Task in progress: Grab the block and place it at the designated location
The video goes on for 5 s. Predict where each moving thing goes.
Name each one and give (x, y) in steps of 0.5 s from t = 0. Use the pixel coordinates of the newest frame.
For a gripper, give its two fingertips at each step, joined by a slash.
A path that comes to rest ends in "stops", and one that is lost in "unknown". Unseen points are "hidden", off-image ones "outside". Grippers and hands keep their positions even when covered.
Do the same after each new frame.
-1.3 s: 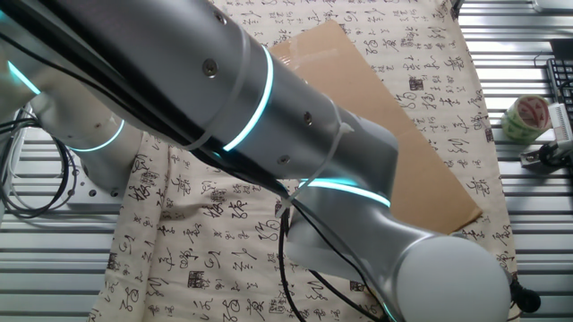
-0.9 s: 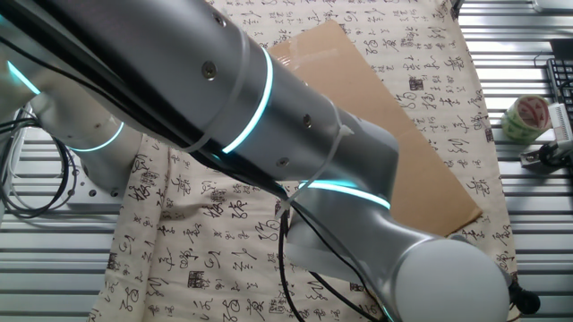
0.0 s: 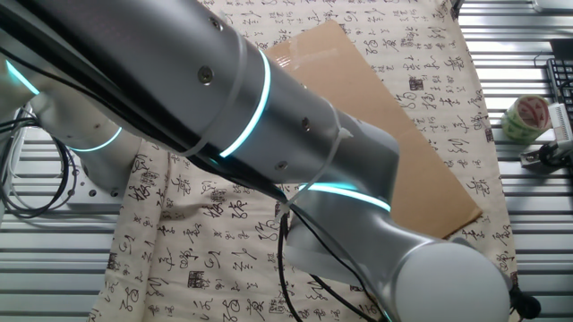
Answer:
gripper: (376, 274)/(402, 298) (376, 274)/(401, 298) (377, 274)/(402, 299) (380, 274)/(405, 299) (383, 267)/(407, 293) (384, 258)/(406, 286) (384, 249)/(404, 277) (379, 240)/(399, 268) (379, 231)/(398, 259) (380, 225)/(399, 253) (381, 223)/(399, 251)

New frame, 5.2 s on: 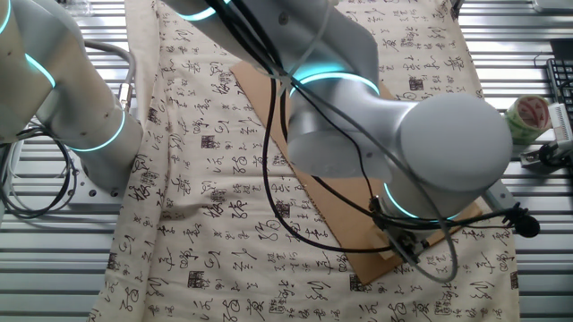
wooden block: (388, 239) (388, 239) (388, 239) (388, 239) (388, 239) (388, 239) (388, 238) (389, 234) (389, 226) (388, 217) (387, 208)
gripper: (381, 223)/(399, 251) (381, 223)/(400, 251) (381, 223)/(400, 251) (381, 223)/(400, 251) (379, 223)/(400, 250) (380, 224)/(402, 250) (379, 223)/(401, 250) (380, 221)/(400, 248) (381, 211)/(400, 238) (381, 204)/(399, 231) (381, 193)/(398, 221)

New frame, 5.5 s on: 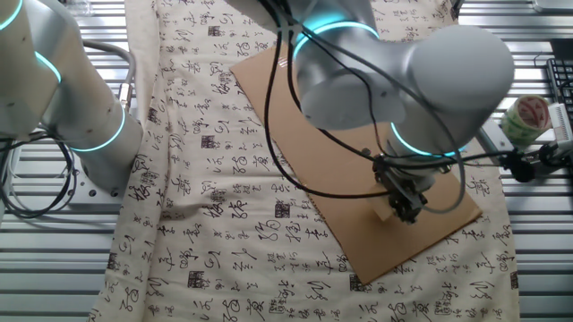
wooden block: (386, 199) (381, 191) (377, 183) (373, 176) (371, 173) (369, 169) (367, 167) stops
gripper: (383, 186)/(398, 214) (379, 176)/(393, 204) (375, 169)/(388, 196) (370, 164)/(383, 190) (367, 160)/(380, 186) (365, 156)/(378, 182) (363, 152)/(376, 178) stops

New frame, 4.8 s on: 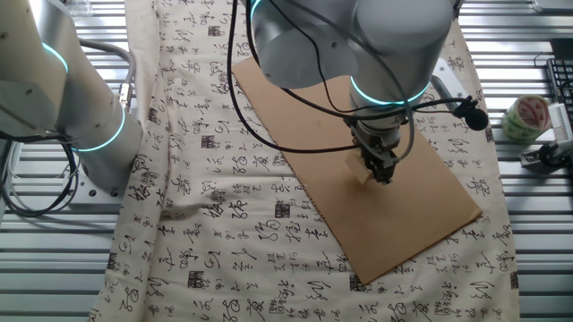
gripper: (363, 150)/(377, 176) (362, 151)/(377, 176) (361, 151)/(379, 175) (361, 151)/(379, 175) (360, 151)/(378, 176) (361, 149)/(378, 175) (361, 150)/(378, 175) (361, 150)/(378, 175) (361, 150)/(378, 175) (364, 146)/(381, 171) (368, 142)/(384, 168)

